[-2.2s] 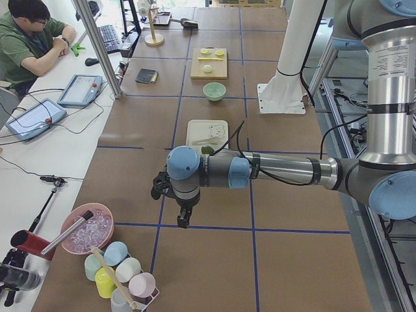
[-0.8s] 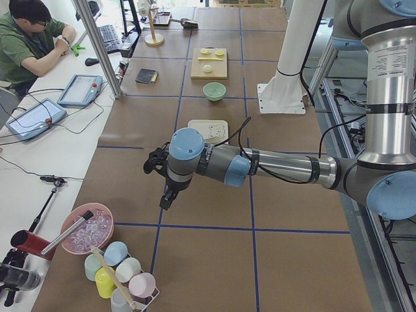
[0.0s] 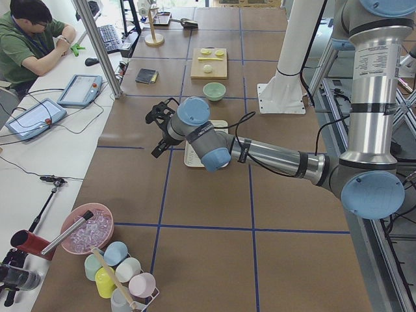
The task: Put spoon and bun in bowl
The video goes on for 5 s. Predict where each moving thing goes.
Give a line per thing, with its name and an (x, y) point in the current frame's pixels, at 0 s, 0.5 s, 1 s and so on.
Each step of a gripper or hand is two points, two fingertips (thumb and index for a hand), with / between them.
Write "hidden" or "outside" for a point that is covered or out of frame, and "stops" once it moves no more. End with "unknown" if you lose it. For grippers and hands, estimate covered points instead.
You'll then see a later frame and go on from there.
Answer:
white spoon: hidden hidden hidden (207, 140) (207, 140) (207, 140) (207, 138) (207, 135) (205, 111) (204, 94) (207, 93)
human hand on the left: (66, 41)/(70, 45) (65, 40)/(69, 46) (64, 40)/(68, 46) (63, 39)/(67, 47) (64, 41)/(68, 48) (65, 42)/(68, 48) (66, 43)/(70, 48) (67, 43)/(71, 47) (67, 42)/(70, 47) (63, 45)/(66, 50) (53, 55)/(56, 57)
human hand on the right: (64, 51)/(61, 55) (63, 51)/(61, 55) (63, 51)/(61, 56) (63, 51)/(60, 56) (63, 53)/(60, 58) (63, 54)/(60, 59) (63, 54)/(61, 59) (64, 54)/(62, 59) (63, 55)/(60, 60) (59, 57)/(56, 61) (49, 61)/(46, 65)
robot's left gripper: (157, 154)/(172, 138) (178, 141)/(186, 126) (190, 145)/(192, 131) (196, 142)/(196, 131) (199, 143)/(198, 134) (201, 144)/(201, 135) (200, 143)/(200, 139) (200, 137)/(200, 135) (197, 117)/(196, 114) (201, 95)/(200, 93) (206, 94)/(204, 91)

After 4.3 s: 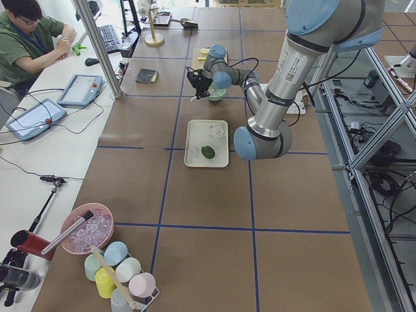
human hand on the left: (67, 41)/(70, 47) (57, 51)/(60, 55) (46, 61)/(50, 62) outside outside outside outside outside outside outside (44, 61)/(48, 64)
human hand on the right: (62, 55)/(59, 60) (52, 59)/(50, 64) (43, 63)/(40, 68) (42, 64)/(39, 68) (43, 65)/(40, 69) (44, 65)/(40, 69) outside outside outside outside (46, 57)/(51, 58)
robot's left gripper: (198, 99)/(197, 97) (205, 93)/(203, 91) (208, 95)/(204, 88) (203, 97)/(203, 85) (175, 116)/(184, 106) (164, 160)/(173, 145) (181, 216)/(188, 194) (194, 226)/(198, 202) stops
robot's right gripper: (197, 3)/outside (197, 3)/outside (197, 3)/outside (196, 3)/outside (196, 2)/outside (195, 3)/outside (195, 9)/(190, 5) (197, 23)/(192, 18) (200, 50)/(197, 44) (209, 67)/(206, 60) (211, 75)/(208, 68)

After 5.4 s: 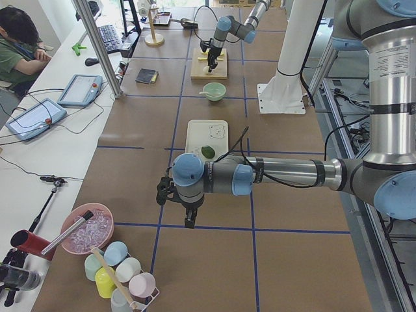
round white bun: (207, 68) (209, 73) (211, 78) (213, 83) (214, 89) stops
human hand on the right: (45, 50)/(53, 48) (43, 50)/(49, 51) (41, 51)/(44, 54) (38, 51)/(40, 56) (38, 51)/(40, 56) (38, 51)/(41, 56) (39, 51)/(43, 56) (42, 52)/(46, 58) stops
robot's right gripper: (210, 73)/(209, 70) (209, 77)/(209, 75) (215, 84)/(214, 81) (217, 85)/(215, 76) (213, 75)/(210, 66) (196, 50)/(192, 42) (190, 21)/(184, 14) (201, 6)/outside (212, 6)/(210, 0) stops

